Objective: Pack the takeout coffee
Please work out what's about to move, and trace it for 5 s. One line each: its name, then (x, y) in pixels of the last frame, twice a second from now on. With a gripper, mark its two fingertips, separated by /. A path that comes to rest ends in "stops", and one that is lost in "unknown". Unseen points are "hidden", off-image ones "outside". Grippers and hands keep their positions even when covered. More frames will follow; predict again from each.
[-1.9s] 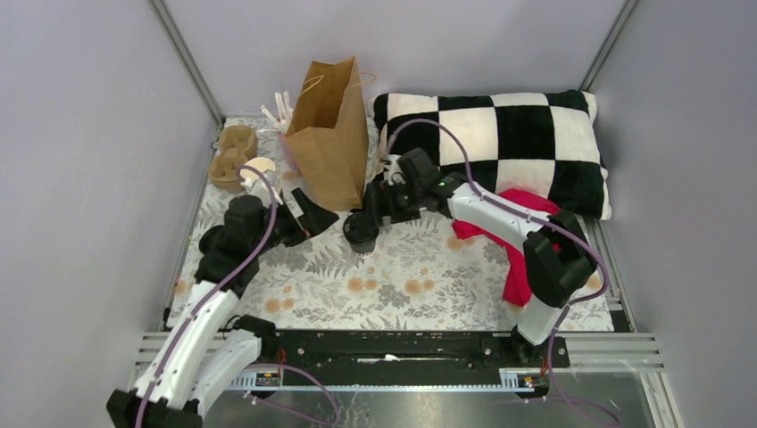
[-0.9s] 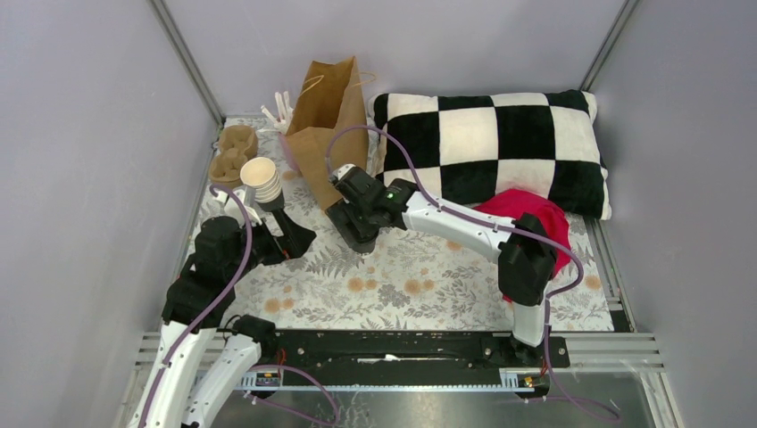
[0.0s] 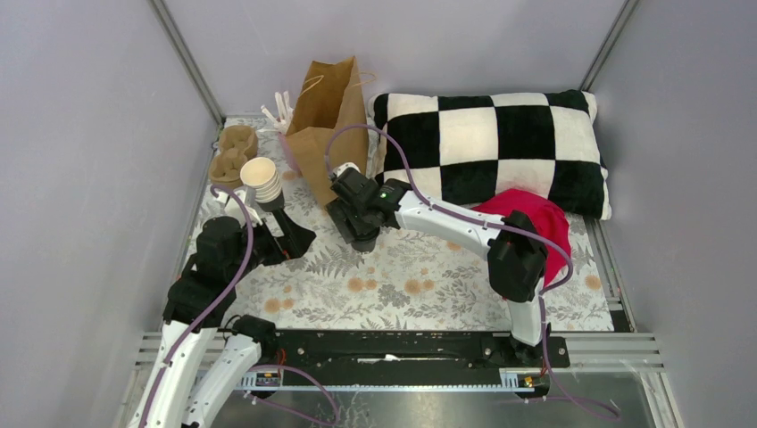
black lidded coffee cup: (361, 233) (392, 232) (468, 235) (482, 239) stops
robot's left gripper: (284, 240)/(314, 232) (285, 240)/(314, 233) (287, 240)/(316, 235) (287, 241)/(316, 236) (288, 241)/(317, 236) (288, 241)/(317, 236) (282, 236)/(313, 228) (278, 159)/(312, 149) (238, 122)/(276, 109) (277, 126)/(300, 118) (313, 141)/(314, 141)
robot's right gripper: (349, 233)/(376, 216) (376, 234)/(404, 218) (456, 233)/(488, 228) (471, 237)/(502, 235) (468, 237)/(504, 236) (466, 221)/(503, 220) (416, 231)/(447, 224) (414, 236)/(444, 227) stops

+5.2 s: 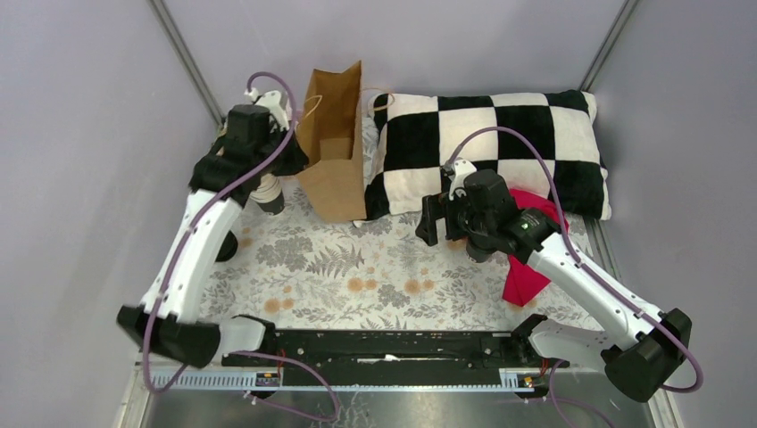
brown paper bag: (332, 144) (339, 172) (345, 190) (346, 195) (365, 206) (383, 217) (395, 224) stops
robot's left gripper: (307, 159)/(307, 159) (306, 198)/(306, 198) (311, 219)/(311, 219) (301, 224)/(301, 224) (320, 227)/(320, 227) (350, 235)/(350, 235) (333, 207)/(357, 219) (252, 164)/(293, 157) (217, 162)/(245, 140) (208, 205)/(216, 181) (211, 187)/(211, 175)
robot's right gripper: (417, 231)/(447, 221) (417, 231)/(448, 221) (431, 222)/(464, 212) (433, 220)/(467, 210) (438, 217)/(472, 207) (454, 207)/(490, 199) (455, 209)/(492, 202) (457, 212)/(493, 204) (455, 220)/(489, 210) (459, 223)/(493, 212) (459, 226)/(492, 215)

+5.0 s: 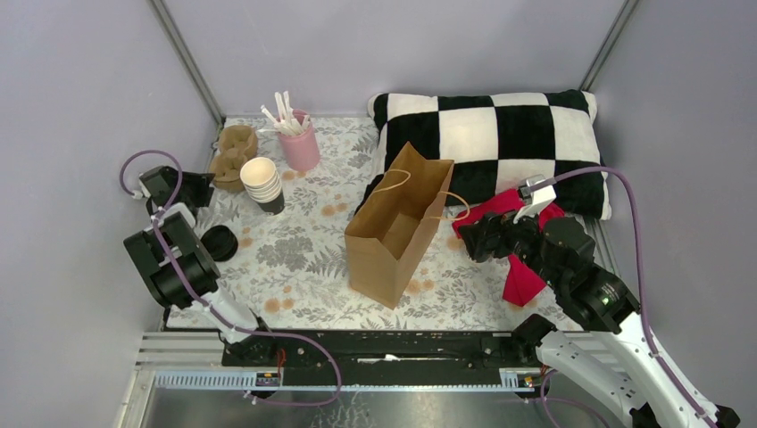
cardboard cup carrier: (234, 155) (234, 155) (234, 155) (234, 154) (234, 153) (234, 153) (234, 153) (233, 150) (231, 144) (218, 131) (209, 101)
robot's left gripper: (211, 187)/(211, 174) (210, 181)/(210, 173) (210, 181)/(211, 174) (213, 181)/(214, 177) (213, 180)/(213, 175) (213, 178)/(214, 175) (213, 177)/(213, 175) (213, 170)/(213, 170) (209, 161)/(209, 161) (195, 152)/(195, 152) (181, 130)/(181, 130)

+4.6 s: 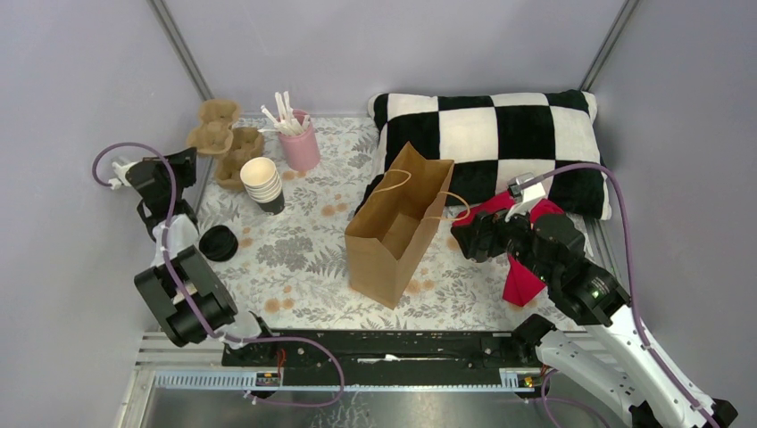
cardboard cup carrier: (214, 128) (207, 91) (298, 81) (330, 94) (340, 115) (347, 127) (352, 135) (354, 138) (372, 137) (431, 134) (502, 137)
robot's left gripper: (192, 148)/(192, 148) (184, 125)/(184, 125) (254, 111)/(254, 111) (275, 123)/(275, 123) (284, 137)/(284, 137) (291, 146)/(291, 146) (294, 150)/(294, 150) (295, 152)/(295, 152) (298, 155)/(299, 154) (310, 169)/(320, 168) (386, 170)/(412, 191)
robot's right gripper: (451, 227)/(484, 215) (449, 222)/(483, 210) (466, 191)/(505, 179) (410, 128)/(442, 116) (380, 97)/(406, 92) (386, 97)/(406, 92) (391, 97)/(408, 92) (391, 103)/(407, 98) (400, 107)/(404, 105) (501, 103)/(506, 101) (559, 122)/(565, 121)

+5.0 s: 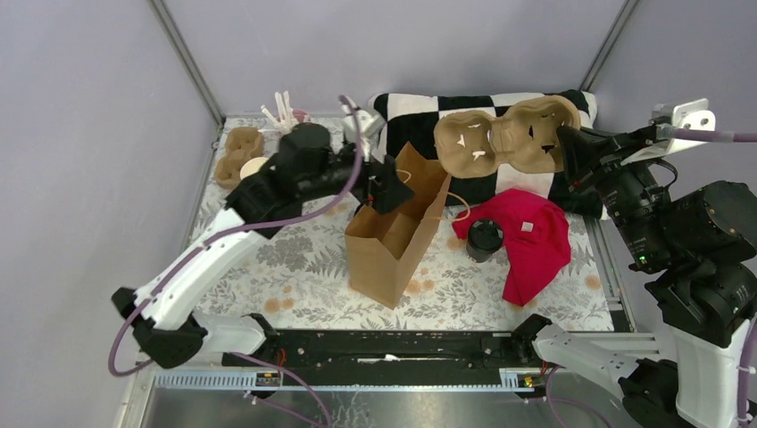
brown paper bag: (397, 226) (397, 226) (396, 226) (396, 229) (399, 228) (403, 226) (399, 228) (392, 233) (387, 237) (391, 253) (396, 256)
cardboard cup carrier: (507, 137) (497, 157) (454, 186) (436, 214) (427, 220) (417, 218) (412, 223) (399, 229) (395, 231) (399, 248) (400, 254)
robot's left gripper: (387, 170)/(414, 192) (389, 172)/(396, 177) (393, 162)/(393, 162) (403, 175)/(403, 175) (407, 176)/(407, 176) (409, 172)/(409, 172) (407, 168)/(407, 168) (403, 167)/(403, 167) (397, 175)/(397, 175) (422, 194)/(422, 194) (424, 201)/(424, 201)
robot's right gripper: (558, 123)/(564, 122) (548, 140)/(554, 138) (492, 159)/(497, 157) (471, 188)/(475, 185) (464, 189)/(468, 188) (452, 189)/(455, 188) (446, 192)/(450, 190) (425, 195)/(428, 193) (414, 195)/(417, 192) (411, 222)/(414, 219) (415, 226)/(417, 223)

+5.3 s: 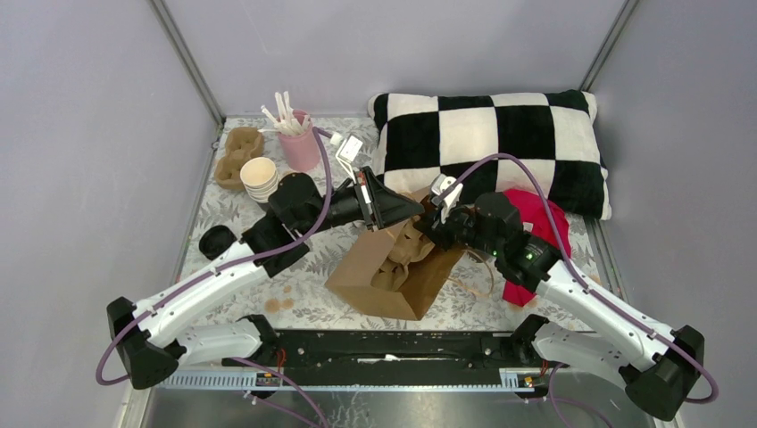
brown paper bag: (396, 258) (396, 259) (394, 261) (392, 262) (392, 263) (391, 263) (389, 262) (386, 260) (386, 262) (381, 259) (379, 256)
cardboard cup carrier: (400, 254) (397, 257) (394, 260) (393, 260) (392, 261) (390, 261) (388, 261) (385, 259) (382, 260) (375, 255) (373, 253)
robot's left gripper: (424, 206)/(424, 206) (426, 213)/(426, 213) (422, 215)/(422, 215) (417, 215)/(417, 215) (415, 214)/(415, 214) (412, 215)/(412, 215) (412, 214)/(412, 214) (411, 214)/(411, 214) (410, 213)/(410, 213) (400, 216)/(400, 216) (391, 205)/(391, 205)
robot's right gripper: (414, 224)/(416, 221) (408, 231)/(410, 228) (402, 234)/(403, 230) (397, 240)/(398, 236) (397, 241)/(398, 237) (396, 242)/(398, 236) (395, 243)/(397, 235) (393, 236)/(394, 231) (388, 241)/(388, 236) (383, 232)/(399, 200) (404, 200)/(435, 182)

